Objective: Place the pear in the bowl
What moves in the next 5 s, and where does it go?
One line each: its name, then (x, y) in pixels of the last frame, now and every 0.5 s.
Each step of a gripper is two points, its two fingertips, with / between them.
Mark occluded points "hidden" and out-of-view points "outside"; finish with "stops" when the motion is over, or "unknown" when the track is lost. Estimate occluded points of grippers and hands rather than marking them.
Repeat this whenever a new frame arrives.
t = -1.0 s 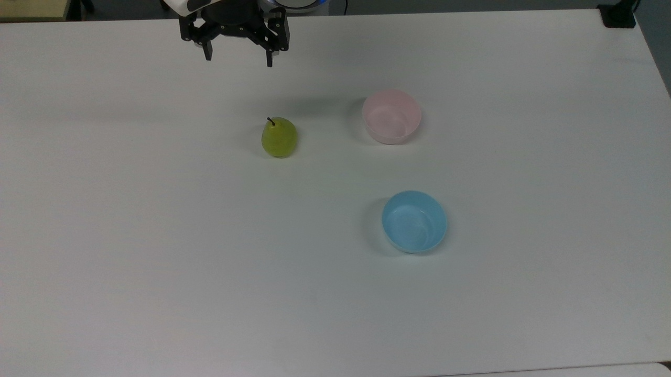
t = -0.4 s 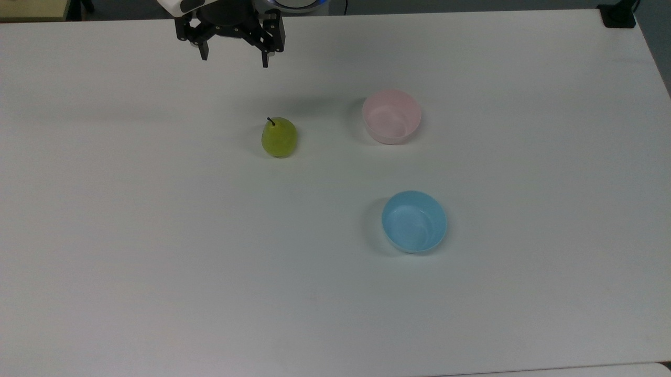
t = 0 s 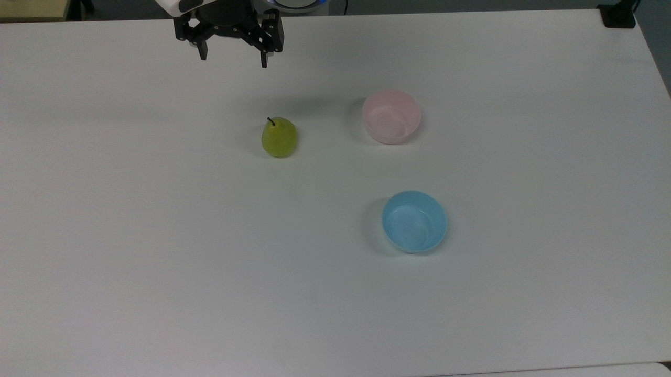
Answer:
green pear: (280, 137) (280, 137) (280, 137) (283, 137) (278, 116) (338, 99) (383, 98) (395, 115) (392, 119) stops
gripper: (209, 56)/(263, 63) (242, 91)/(292, 94) (258, 128)/(303, 125) (269, 139)/(304, 135) (263, 126)/(294, 122) (315, 101)/(348, 95) (374, 100)/(404, 93) (385, 123)/(412, 116) (382, 126)/(422, 116) (355, 94)/(402, 86) (256, 73)/(308, 76)

